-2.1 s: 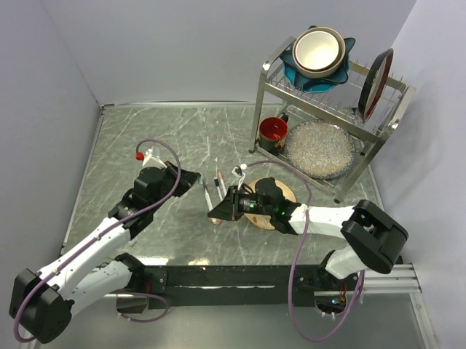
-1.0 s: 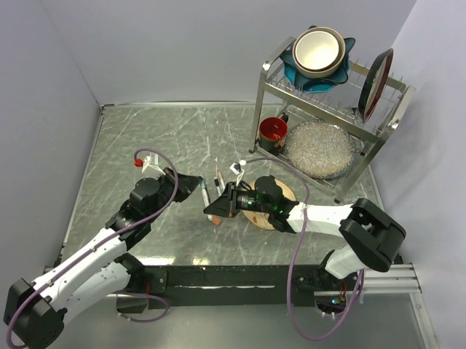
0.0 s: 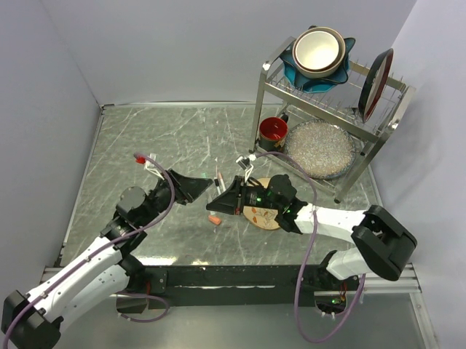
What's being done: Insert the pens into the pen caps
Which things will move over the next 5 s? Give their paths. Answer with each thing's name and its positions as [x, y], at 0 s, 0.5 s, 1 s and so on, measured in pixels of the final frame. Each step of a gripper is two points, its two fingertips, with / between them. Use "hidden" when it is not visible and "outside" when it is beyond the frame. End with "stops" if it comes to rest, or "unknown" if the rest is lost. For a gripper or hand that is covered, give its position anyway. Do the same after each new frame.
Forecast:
light green pen: [210, 198] [210, 199] [210, 199] [209, 200] [206, 197] [200, 195] [192, 191] [190, 187] [193, 186] [198, 184] [205, 183]
light green pen cap: [205, 179] [206, 184] [206, 185] [204, 185] [200, 184] [192, 183] [184, 179] [182, 175] [185, 173] [192, 171] [199, 170]
robot's left gripper: [205, 180]/[211, 180] [206, 177]/[212, 177] [205, 176]/[211, 177] [208, 177]/[208, 177] [202, 176]/[202, 176] [195, 174]/[195, 174] [185, 168]/[185, 168] [185, 165]/[185, 165] [189, 166]/[189, 166] [197, 164]/[197, 164] [204, 164]/[205, 164]
robot's right gripper: [206, 206]/[207, 205] [208, 209]/[208, 208] [208, 211]/[208, 210] [207, 211]/[207, 210] [208, 207]/[208, 206] [202, 203]/[202, 202] [192, 197]/[192, 196] [190, 192]/[191, 191] [191, 192]/[192, 191] [197, 189]/[197, 188] [202, 186]/[202, 185]

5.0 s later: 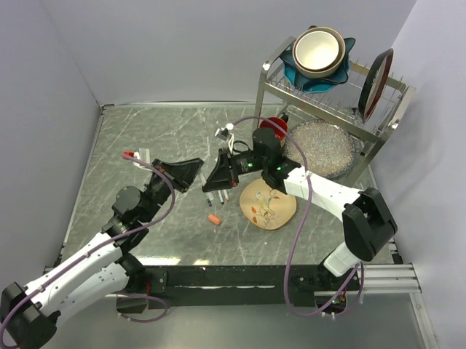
light green pen: [205, 183] [207, 194] [192, 199] [197, 200] stops
light green pen cap: [199, 170] [204, 181] [188, 186] [193, 188] stops
grey highlighter with orange tip: hidden [125, 235] [125, 235] [125, 235] [125, 235] [125, 235] [125, 235] [125, 235] [127, 232] [138, 226] [194, 208]
robot's left gripper: [204, 164]/[205, 164] [203, 167]/[204, 167] [189, 179]/[189, 179] [191, 183]/[194, 182] [169, 177]/[182, 169] [129, 200]/[138, 182] [120, 219]/[123, 198] [120, 239]/[121, 220] [121, 235]/[122, 226] [123, 229]/[123, 227] [189, 200]/[190, 199]
robot's right gripper: [202, 186]/[202, 185] [216, 168]/[221, 160] [234, 187]/[245, 176] [235, 189]/[246, 179] [236, 189]/[247, 178] [236, 192]/[248, 182] [235, 191]/[248, 183] [236, 192]/[250, 184] [238, 192]/[251, 183] [238, 196]/[252, 188] [230, 200]/[244, 196]

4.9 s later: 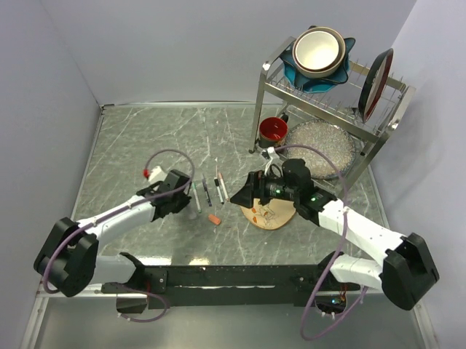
grey highlighter with orange tip: [190, 209] [222, 203] [225, 204] hidden hidden [252, 192] [268, 193] [276, 195] [282, 195] stops
robot's left gripper: [184, 201]/[185, 200] [221, 196]/[222, 196] [224, 197]/[225, 196] [225, 198]/[226, 198] [222, 191]/[239, 186] [215, 181]/[229, 198] [224, 201]/[224, 221] [223, 207]/[220, 224] [219, 210]/[216, 225] [218, 213]/[216, 223] [218, 216]/[218, 220]
robot's right gripper: [230, 200]/[244, 194] [223, 211]/[232, 209] [223, 207]/[226, 206] [223, 207]/[225, 207] [228, 204]/[230, 203] [249, 196]/[251, 195] [263, 195]/[265, 194] [271, 197]/[274, 195] [278, 196]/[280, 195] stops

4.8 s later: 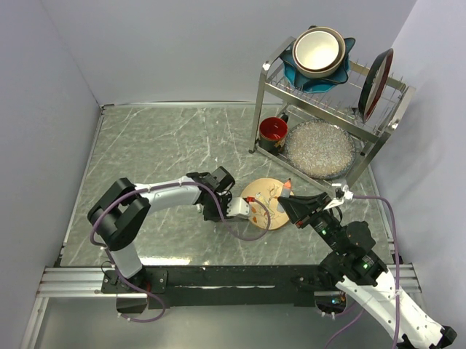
grey highlighter with orange tip: [284, 195] [283, 195] [262, 200] [243, 197] [232, 196] [226, 194] [224, 191] [225, 191] [227, 201] [227, 210] [229, 210]
orange highlighter cap: hidden hidden [226, 174] [224, 174] [218, 172] [216, 173] [217, 176] [221, 180] [223, 188] [221, 197] [223, 198]
robot's left gripper: [218, 216]/[217, 220] [222, 207]/[223, 212] [227, 174]/[230, 176] [222, 170]/[225, 168] [215, 170]/[218, 168] [212, 170]/[215, 167] [214, 174]/[217, 172] [211, 185]/[224, 185] [209, 183]/[218, 196] [225, 187]/[232, 201] [235, 195]/[235, 198]
robot's right gripper: [279, 196]/[281, 194] [277, 196]/[280, 195] [257, 205]/[259, 203] [237, 202]/[240, 200] [226, 201]/[229, 199] [223, 202]/[226, 200] [220, 199]/[223, 197] [220, 195]/[223, 193] [225, 209]/[227, 206] [224, 221]/[225, 217] [226, 221]/[226, 217]

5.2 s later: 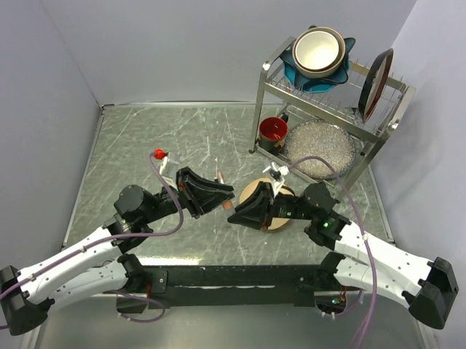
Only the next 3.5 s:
grey highlighter with orange tip: [230, 209] [222, 203] [212, 196] [192, 203] stops
orange highlighter cap: [224, 198] [217, 191] [209, 184] [189, 191] [187, 194] [186, 195] [190, 193] hidden
robot's left gripper: [234, 192]/[235, 195] [234, 183]/[234, 186] [222, 171]/[225, 172] [179, 179]/[182, 178] [175, 191]/[184, 187] [169, 168]/[190, 164] [177, 171]/[193, 181] [182, 175]/[195, 188]
robot's right gripper: [228, 216]/[228, 212] [228, 207]/[228, 204] [232, 202]/[237, 190] [242, 206]/[254, 194] [245, 208]/[257, 195] [250, 202]/[265, 190] [254, 182]/[272, 175] [253, 181]/[271, 174]

